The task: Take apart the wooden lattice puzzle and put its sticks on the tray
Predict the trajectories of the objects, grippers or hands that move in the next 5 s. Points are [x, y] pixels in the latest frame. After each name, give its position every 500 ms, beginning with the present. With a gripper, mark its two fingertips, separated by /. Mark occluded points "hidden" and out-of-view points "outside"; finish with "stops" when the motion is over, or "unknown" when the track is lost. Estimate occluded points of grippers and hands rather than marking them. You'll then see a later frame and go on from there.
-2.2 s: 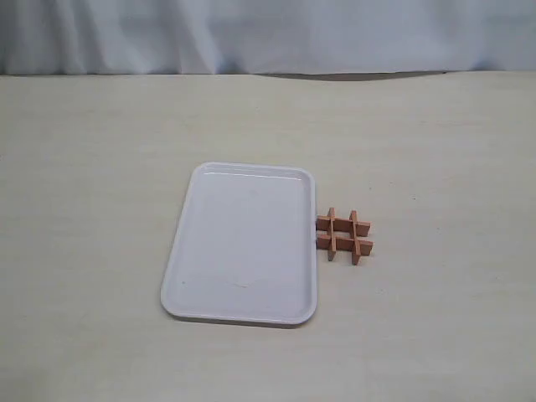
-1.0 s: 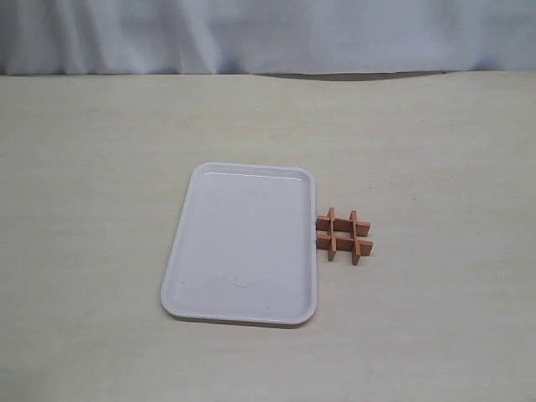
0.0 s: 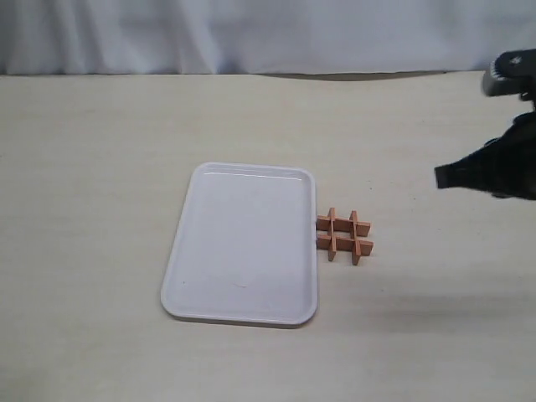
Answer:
white tray: [242, 243] [242, 243] [242, 243] [242, 243] [242, 243] [239, 243] [229, 245] stops
notched wooden stick: [355, 237] [355, 237] hidden [355, 237] [354, 234] [353, 231] [348, 214] [310, 169] [218, 227] [211, 249] [206, 274]
robot's right gripper: [476, 170]/[482, 170] [366, 270]/[371, 267] [336, 282]/[366, 264] [349, 268]/[381, 255] [341, 261]/[372, 249] [353, 248]/[368, 243] [358, 240]/[363, 238] [293, 185]/[298, 183] [232, 244]/[236, 241] [214, 271]/[218, 267] [206, 287]/[225, 270]

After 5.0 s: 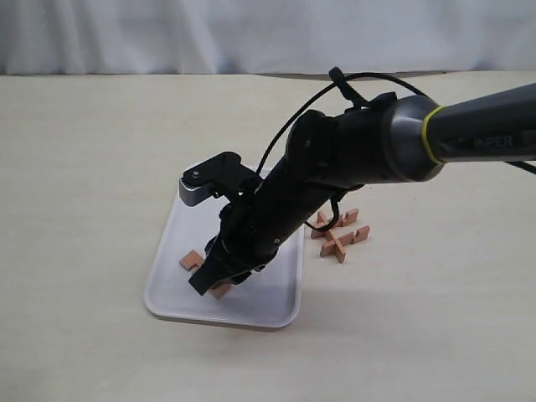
notched wooden stick: [331, 237] [331, 237] [331, 237] [331, 237] [331, 237] [330, 235] [330, 225] [336, 180] [337, 240] [336, 238] [333, 244]
robot's right gripper: [206, 287]/[225, 270] [262, 215]/[293, 185] [344, 240]/[378, 219] [335, 263]/[364, 248] [326, 257]/[352, 244] [329, 255]/[348, 245] [339, 252]/[343, 250] [344, 197]/[348, 195] [344, 256]/[348, 254] [335, 259]/[350, 249] [336, 280]/[361, 264]

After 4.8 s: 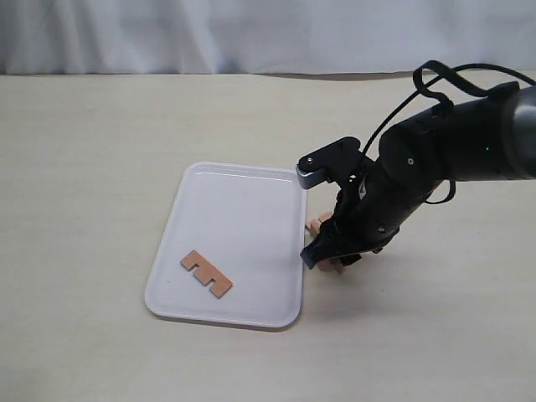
notched wooden stick: [336, 238] [330, 231] [311, 214] [269, 228] [227, 242] [219, 245] stops
notched wooden stick: [343, 257] hidden [344, 250] [344, 250] [344, 250] [344, 250] [344, 250] [345, 253] [345, 256] [318, 246] [272, 228]
robot's right gripper: [328, 259]/[354, 243] [346, 271]/[350, 269] [333, 227]/[337, 224] [257, 248]/[260, 247] [235, 249]/[262, 236] [338, 221]/[351, 198] [357, 258]/[356, 231] [353, 271]/[351, 233] [341, 272]/[338, 235] [315, 222]/[316, 217] [246, 213]/[251, 207]

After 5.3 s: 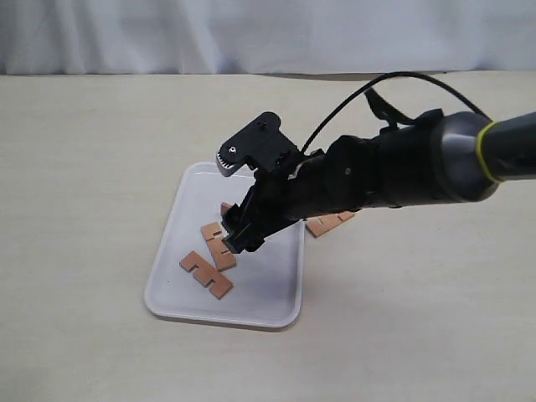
notched wooden stick: [330, 220] [330, 220] [330, 220] [330, 220] [330, 220] [330, 220] [330, 220] [331, 220] [332, 219] [341, 226] [346, 229]
robot's right gripper: [226, 228]/[267, 190] [298, 181]/[339, 151] [326, 214]/[359, 196] [338, 222]/[370, 203] [332, 220]/[362, 202] [333, 218]/[363, 200] [332, 217]/[362, 199] [332, 222]/[361, 204] [341, 220]/[355, 211] [354, 181]/[356, 179] [334, 211]/[367, 204]

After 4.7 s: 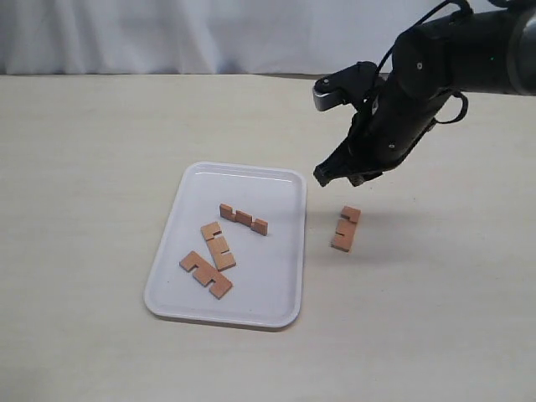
notched wooden stick: [346, 229] [346, 229] [349, 228] [348, 226] [342, 224] [344, 224] [346, 224] [343, 215] [284, 194] [210, 252] [210, 252]
robot's right gripper: [351, 182]/[357, 179] [333, 211]/[367, 207] [337, 220]/[363, 216] [349, 209]/[355, 207] [346, 190]/[358, 187] [327, 202]/[366, 200] [336, 212]/[359, 211] [342, 198]/[364, 195] [252, 168]/[274, 158] [175, 226]/[222, 186] [301, 224]/[304, 222]

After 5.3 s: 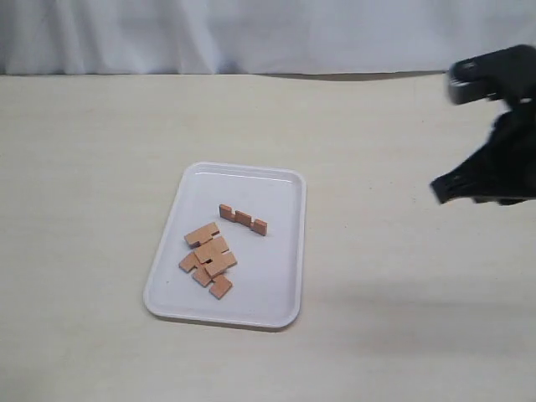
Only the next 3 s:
robot's right gripper: [478, 191]/[482, 190] outside outside outside outside outside outside

